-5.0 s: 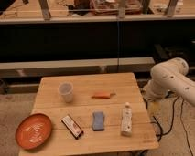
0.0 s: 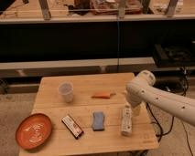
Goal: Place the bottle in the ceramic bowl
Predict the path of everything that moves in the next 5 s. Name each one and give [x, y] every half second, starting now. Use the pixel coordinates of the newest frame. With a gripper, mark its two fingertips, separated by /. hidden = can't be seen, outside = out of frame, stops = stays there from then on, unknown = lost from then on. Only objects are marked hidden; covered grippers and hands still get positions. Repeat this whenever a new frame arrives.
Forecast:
robot's right gripper: [134, 113]/[124, 94] [134, 113]/[122, 95] [134, 113]/[121, 96] [134, 113]/[120, 98] [133, 114]/[119, 99] [133, 115]/[119, 100] [132, 116]/[118, 101] [133, 117]/[119, 102] [134, 117]/[120, 102] [135, 117]/[121, 102] [136, 117]/[122, 102]

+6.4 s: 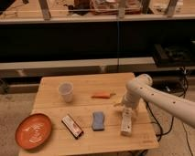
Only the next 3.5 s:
white plastic bottle: [126, 120] [127, 120] [128, 120] [128, 119] [129, 119] [130, 118] [130, 118] [131, 117]
robot's right gripper: [135, 113]/[115, 106] [138, 115]/[119, 109] [137, 117]/[117, 112] [135, 117]/[120, 113] [131, 115]/[127, 114] [132, 114]/[128, 113] [133, 113]/[129, 112] [132, 111]/[128, 110]

